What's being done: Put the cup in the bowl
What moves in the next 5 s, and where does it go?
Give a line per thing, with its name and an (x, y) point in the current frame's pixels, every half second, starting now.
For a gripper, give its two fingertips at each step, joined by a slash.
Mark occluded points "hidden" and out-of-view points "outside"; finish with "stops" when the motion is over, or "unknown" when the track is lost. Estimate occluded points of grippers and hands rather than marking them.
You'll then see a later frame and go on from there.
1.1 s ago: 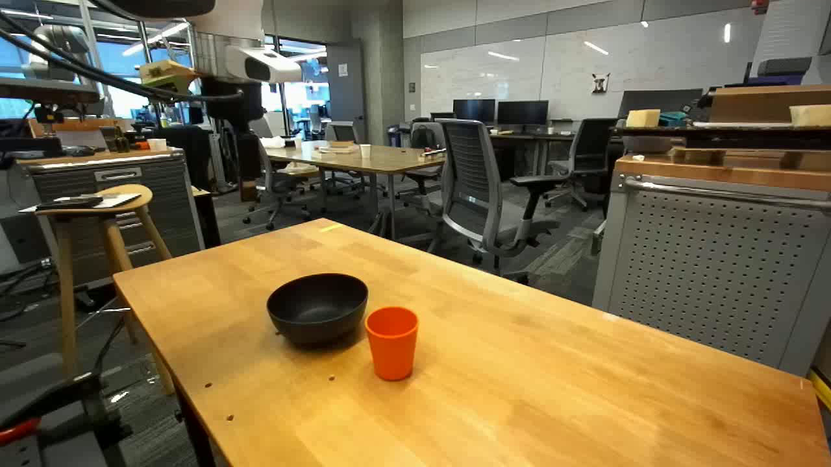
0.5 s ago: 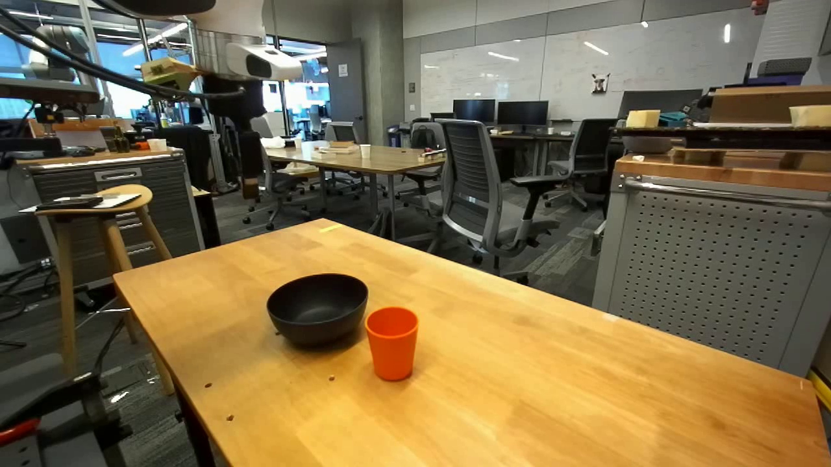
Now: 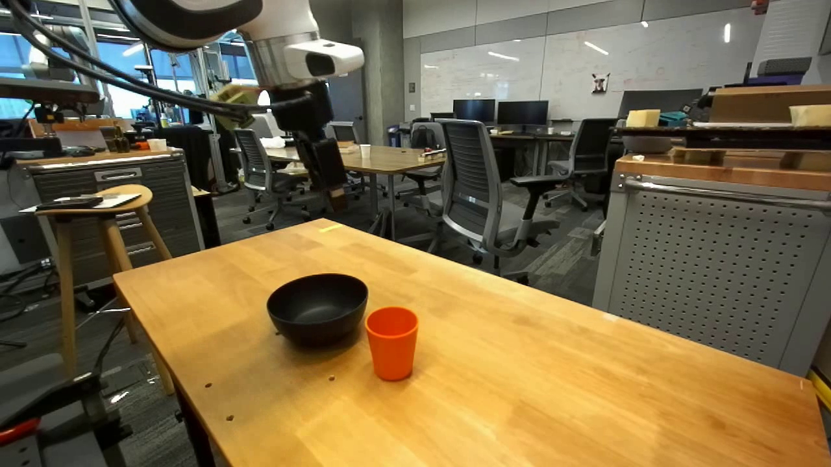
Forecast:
orange cup: (392, 342) (392, 342) (392, 342) (392, 342) (392, 342) (392, 342) (393, 342) (393, 340) (393, 322) (366, 285) (325, 277)
gripper: (341, 210)/(323, 192) (396, 296)/(372, 273) (372, 309)/(355, 283) (371, 307)/(357, 279) (386, 322)/(370, 292) (396, 330)/(377, 300) (397, 337)/(377, 307) (400, 336)/(382, 310) (401, 320)/(384, 296) (377, 270)/(362, 250) (313, 270)/(304, 252)

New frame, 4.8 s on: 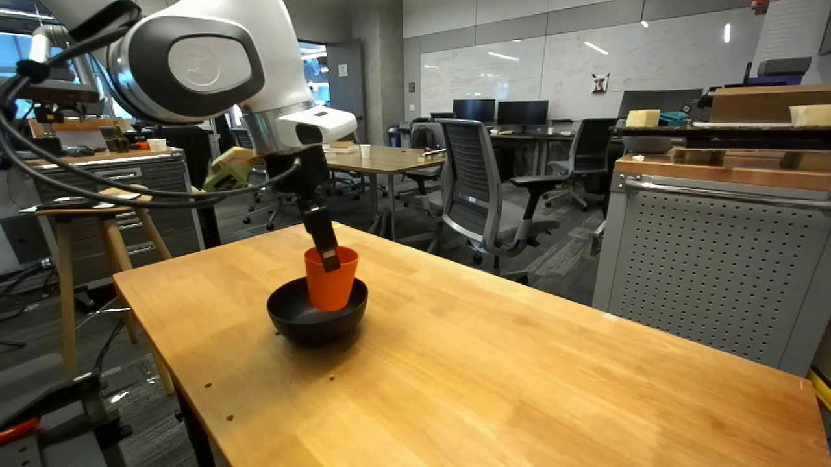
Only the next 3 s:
orange cup: (331, 278) (316, 276) (301, 275) (301, 288) (305, 303) stops
gripper: (335, 269)/(325, 250) (293, 266)/(285, 248) (300, 266)/(288, 248) (307, 288)/(293, 269) (308, 289)/(290, 266) (307, 230)/(287, 210) (316, 155)/(298, 150)

